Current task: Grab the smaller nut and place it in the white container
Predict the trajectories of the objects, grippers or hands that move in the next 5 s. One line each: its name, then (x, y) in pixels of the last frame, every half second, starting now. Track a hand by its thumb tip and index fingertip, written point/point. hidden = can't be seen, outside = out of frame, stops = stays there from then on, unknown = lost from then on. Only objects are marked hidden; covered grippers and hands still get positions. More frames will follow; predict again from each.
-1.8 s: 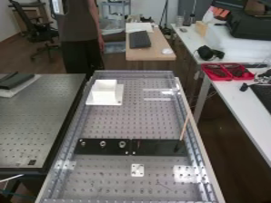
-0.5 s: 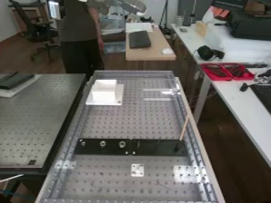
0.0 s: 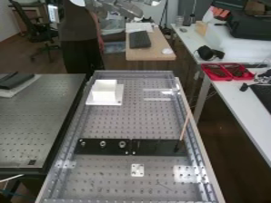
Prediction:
white and grey robot hand: (141, 17)/(158, 2) (137, 24)/(155, 10) (123, 38)/(139, 24) (108, 53)/(124, 38) (98, 72)/(113, 57) (88, 106)/(104, 91) (85, 135)/(101, 120) (88, 146)/(102, 131) (92, 151)/(106, 136) (95, 153)/(108, 139) (97, 157)/(110, 144)
human hand in black glove on the left: outside outside outside outside outside (69, 21)/(78, 17) (65, 28)/(75, 23) (63, 34)/(74, 28) (64, 38)/(75, 31) (65, 40)/(76, 34) (66, 42)/(77, 36)
bare human hand on the right: (101, 48)/(103, 52) (100, 46)/(102, 50) outside outside outside (70, 50)/(76, 53) stops

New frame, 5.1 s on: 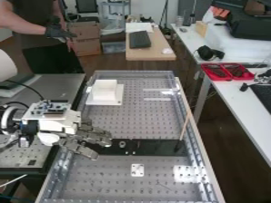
white and grey robot hand: (97, 158)/(111, 145) (99, 160)/(112, 146) (99, 160)/(112, 147) (99, 163)/(112, 149) (99, 165)/(111, 151) (99, 165)/(111, 152) (99, 166)/(112, 152) (100, 166)/(112, 153) (102, 163)/(114, 150) (105, 153)/(116, 141) (110, 138)/(120, 125)
human hand in black glove on the left: (66, 42)/(77, 36) (66, 43)/(77, 37) (66, 45)/(77, 39) (66, 46)/(77, 40) (66, 47)/(77, 41) (66, 47)/(77, 41) (67, 47)/(78, 42) (67, 47)/(79, 42) (68, 46)/(79, 40) (68, 40)/(80, 34) (70, 34)/(81, 28)

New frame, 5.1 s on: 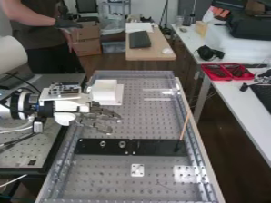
white and grey robot hand: (111, 133)/(122, 120) (121, 99)/(126, 91) (121, 82)/(127, 81) (123, 80)/(130, 79) (129, 84)/(135, 76) (139, 75)/(146, 64) (125, 79)/(142, 63) (123, 77)/(141, 61) (126, 76)/(144, 60) (127, 73)/(144, 57) (127, 70)/(143, 54)
human hand in black glove on the left: (71, 33)/(82, 27) (80, 25)/(89, 21) (87, 22)/(96, 19) (90, 22)/(99, 19) (90, 20)/(98, 19) outside outside outside outside outside outside
bare human hand on the right: (71, 52)/(76, 53) (72, 51)/(76, 52) outside outside outside (128, 41)/(138, 38) (130, 43)/(139, 40) (130, 41)/(140, 39) outside outside outside

